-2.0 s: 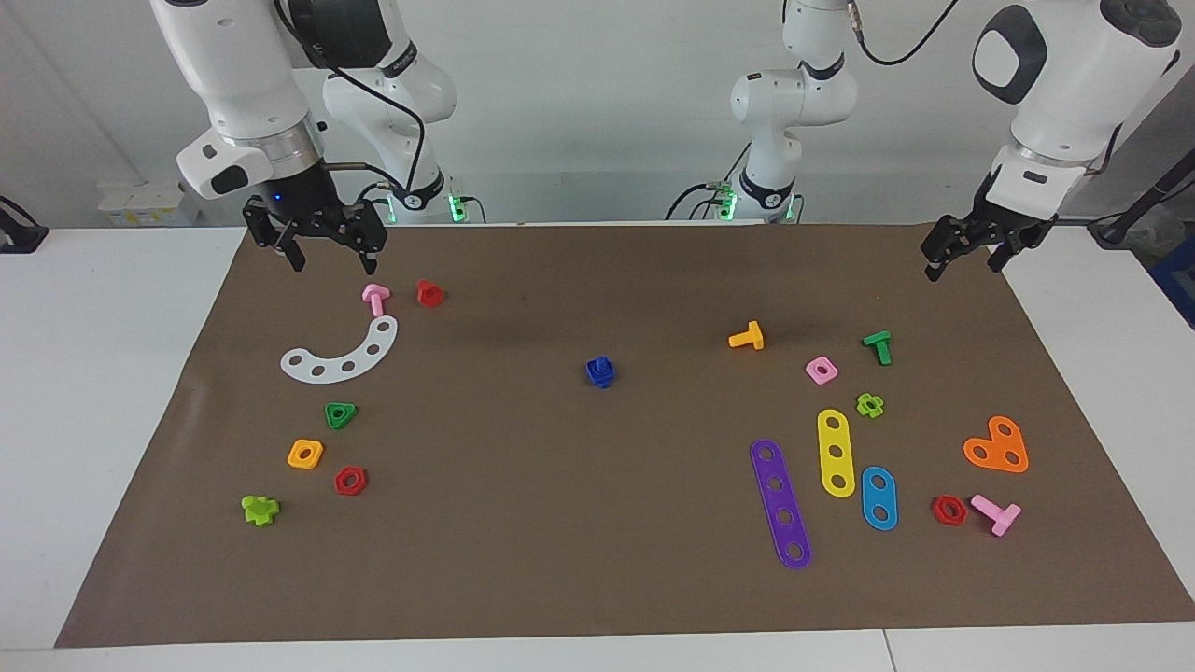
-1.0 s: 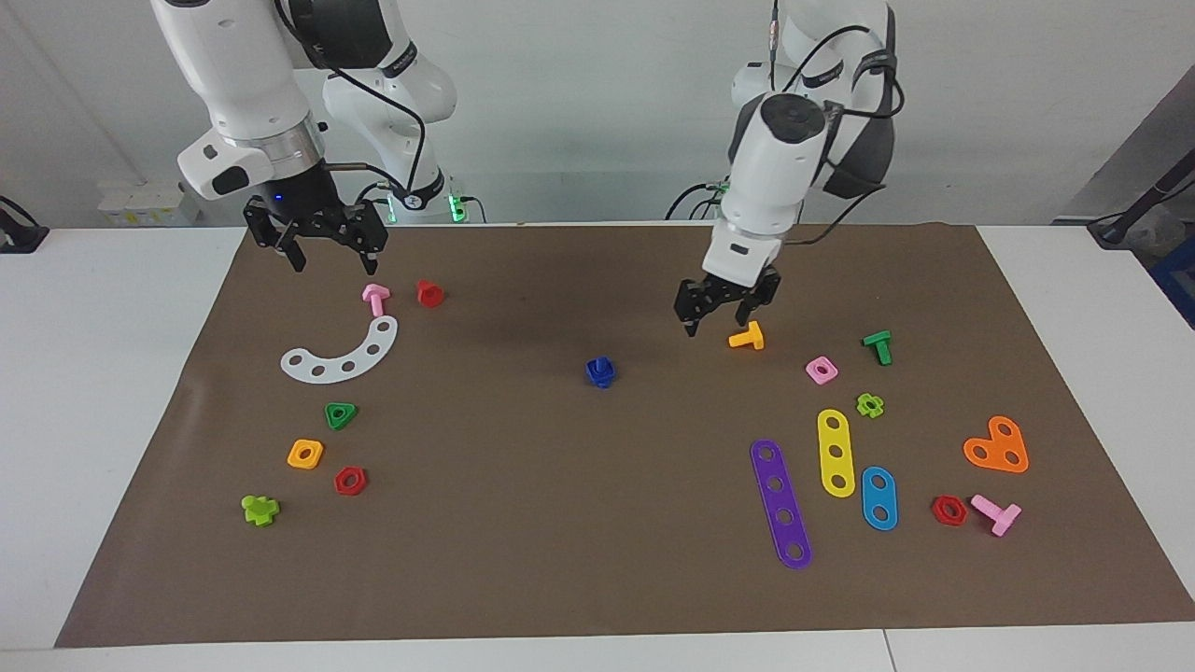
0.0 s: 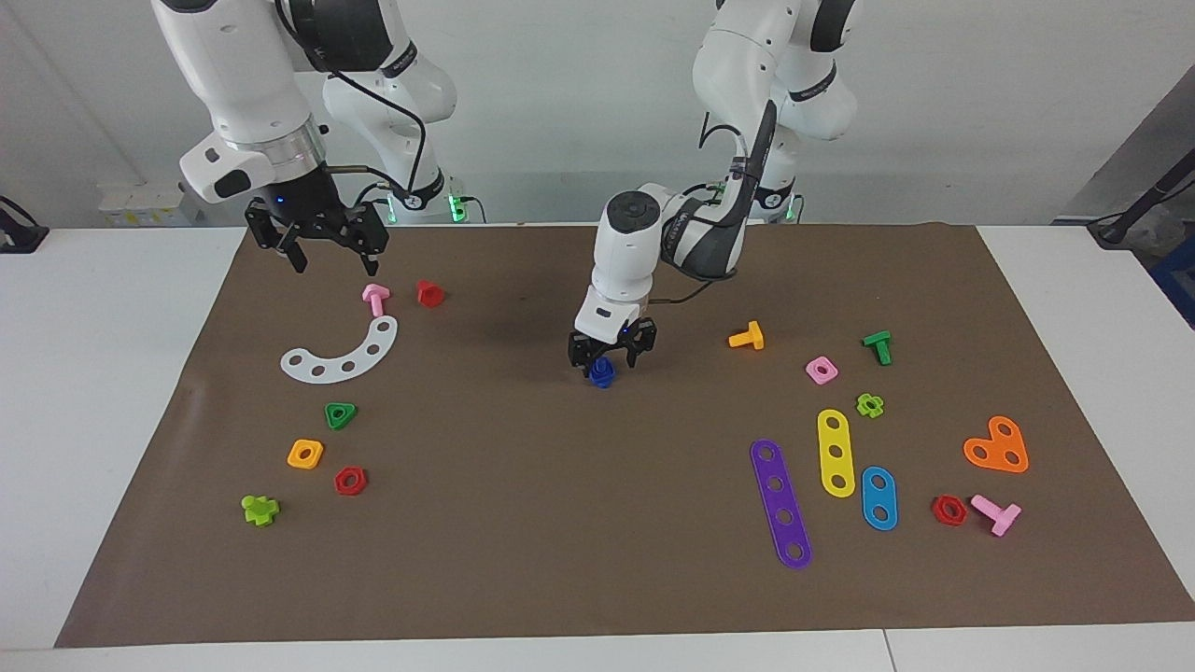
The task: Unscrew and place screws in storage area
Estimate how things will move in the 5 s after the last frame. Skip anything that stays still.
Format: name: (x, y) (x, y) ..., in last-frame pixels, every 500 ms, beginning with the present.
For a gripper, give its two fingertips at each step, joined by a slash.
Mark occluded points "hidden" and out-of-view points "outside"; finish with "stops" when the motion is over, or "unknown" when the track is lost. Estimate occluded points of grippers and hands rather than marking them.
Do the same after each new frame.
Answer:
blue square nut: (599, 370) (599, 370) (599, 370) (600, 369) (602, 367) (623, 370) (696, 382) (762, 389) stops
robot's left gripper: (585, 372)/(626, 363) (581, 368)/(615, 361) (581, 372)/(615, 365) (585, 373)/(613, 367) (588, 373)/(611, 369) (597, 365)/(621, 359) (684, 391)/(709, 383) (765, 383)/(791, 383) (754, 384)/(779, 386) (750, 383)/(798, 382) (839, 370)/(890, 365)
robot's right gripper: (303, 267)/(369, 271) (304, 268)/(370, 272) (302, 268)/(368, 272) (302, 268)/(368, 272) (301, 268)/(368, 272) (301, 268)/(367, 272) (322, 279)/(387, 281) (436, 323)/(497, 323) (531, 352)/(585, 351) (578, 365)/(623, 363) (583, 373)/(621, 372)

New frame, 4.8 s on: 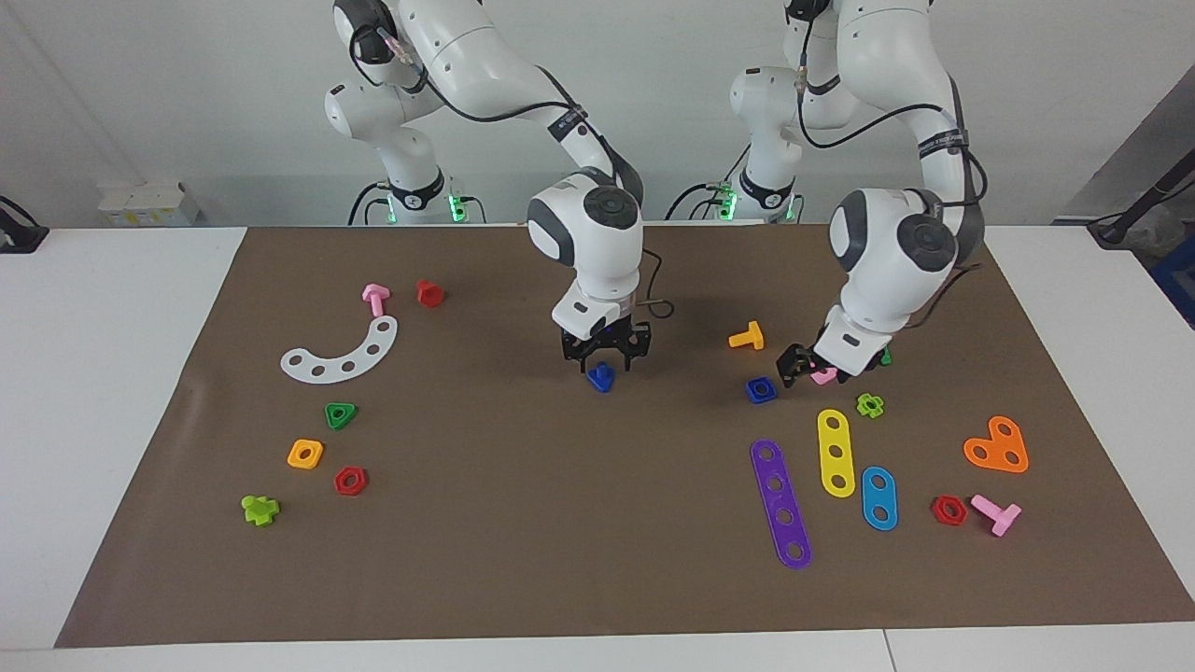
blue screw: (599, 377) (601, 377) (592, 379) (511, 382) (444, 388) (411, 394) (400, 397) stops
robot's left gripper: (801, 380)/(851, 375) (884, 335)/(933, 329) (920, 281)/(972, 275) (926, 256)/(985, 250) (924, 257)/(983, 251) (922, 259)/(983, 254) (939, 250)/(1003, 245) (917, 251)/(980, 244) (920, 248)/(983, 241) (921, 250)/(983, 245) (909, 247)/(970, 244)
robot's right gripper: (583, 371)/(622, 369) (586, 375)/(614, 374) (587, 377)/(598, 377) (501, 380)/(512, 380) (423, 385)/(433, 385) (393, 391)/(403, 392) (386, 392)/(401, 393) (358, 384)/(409, 389) (315, 334)/(377, 341) (267, 275)/(334, 283) (270, 265)/(337, 271)

